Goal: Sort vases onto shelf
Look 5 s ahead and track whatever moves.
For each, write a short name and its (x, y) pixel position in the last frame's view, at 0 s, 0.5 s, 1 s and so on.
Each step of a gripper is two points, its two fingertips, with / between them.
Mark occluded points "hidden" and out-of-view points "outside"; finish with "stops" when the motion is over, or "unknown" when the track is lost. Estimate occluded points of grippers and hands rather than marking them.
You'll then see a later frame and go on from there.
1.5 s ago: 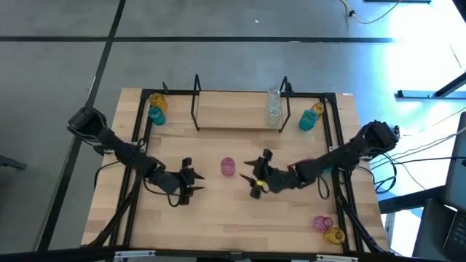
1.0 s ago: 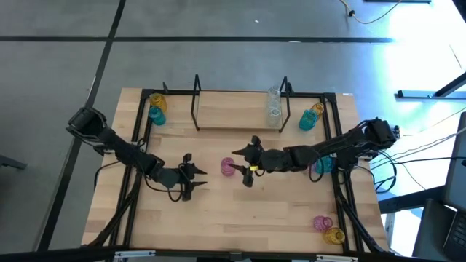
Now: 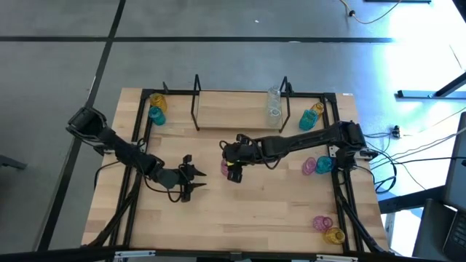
pink glass vase: (228, 167) (233, 160) (237, 154) (242, 143) (249, 121) (255, 103) (257, 98) stops
robot's right gripper: (225, 165)/(228, 155) (225, 164)/(226, 158) (230, 159)/(230, 154) (240, 140)/(241, 135) (246, 115)/(248, 111) (253, 95)/(256, 92) (255, 91)/(259, 89) stops

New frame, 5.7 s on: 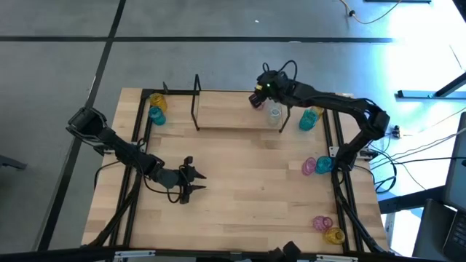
pink glass vase: (309, 167) (309, 167) hidden hidden hidden hidden hidden (282, 179) (278, 184) stops
robot's right gripper: (256, 89)/(263, 84) (272, 118)/(277, 111) (296, 155)/(300, 146) (308, 165)/(313, 159) (307, 167)/(313, 161) (309, 167)/(314, 161) (310, 166)/(313, 162) (294, 164)/(296, 160) (287, 167)/(290, 163) (283, 191)/(287, 178) (282, 203)/(290, 192)

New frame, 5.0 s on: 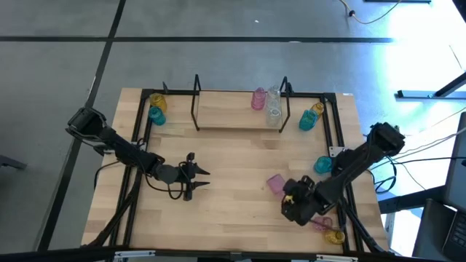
pink glass vase: (277, 185) (275, 183) (273, 182) (271, 180) (272, 175) (281, 154) (283, 151) hidden hidden hidden hidden
robot's right gripper: (282, 203)/(290, 192) (276, 197)/(283, 189) (277, 192)/(281, 187) (275, 190)/(280, 184) (274, 187)/(277, 183) (276, 186)/(276, 185) (281, 176)/(287, 168) (283, 158)/(291, 142) (282, 155)/(289, 139) (281, 160)/(289, 145) (281, 157)/(289, 145)

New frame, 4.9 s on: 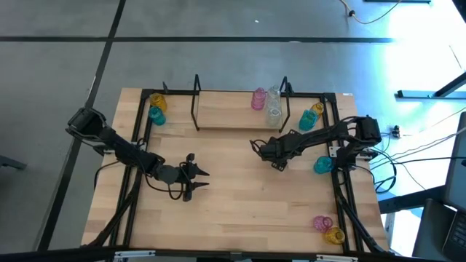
robot's right gripper: (281, 158)/(289, 144) (283, 149)/(287, 142) (280, 155)/(284, 147) (267, 171)/(269, 162) (246, 181)/(248, 172) (241, 184)/(243, 175) (240, 186)/(242, 177) (240, 187)/(242, 176) (243, 187)/(245, 173) (243, 187)/(245, 172) (239, 181)/(242, 167)

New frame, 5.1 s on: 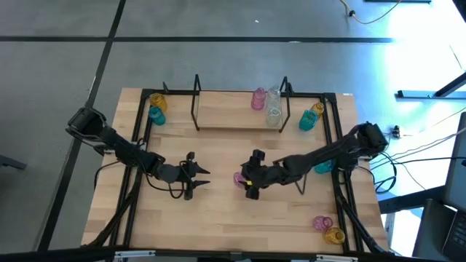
pink glass vase: (241, 180) (241, 180) (240, 180) (242, 177) (248, 163) (251, 134) (253, 122) (255, 114) (256, 108) stops
robot's right gripper: (239, 182)/(242, 168) (239, 185)/(241, 171) (239, 182)/(240, 175) (240, 180)/(241, 174) (247, 165)/(247, 158) (249, 136)/(250, 130) (252, 124)/(252, 118) (253, 114)/(254, 109) stops

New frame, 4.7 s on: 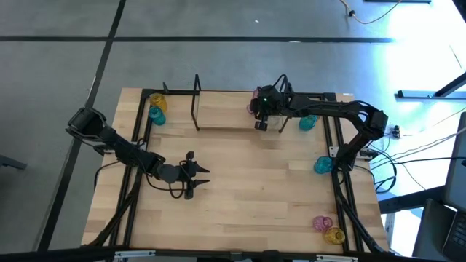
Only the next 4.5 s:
robot's right gripper: (252, 113)/(253, 107) (253, 113)/(254, 107) (254, 113)/(257, 105) (253, 113)/(255, 105) (255, 111)/(258, 102) (258, 113)/(260, 104) (260, 115)/(262, 107) (261, 112)/(263, 103) (261, 111)/(263, 103) (253, 145)/(254, 135)

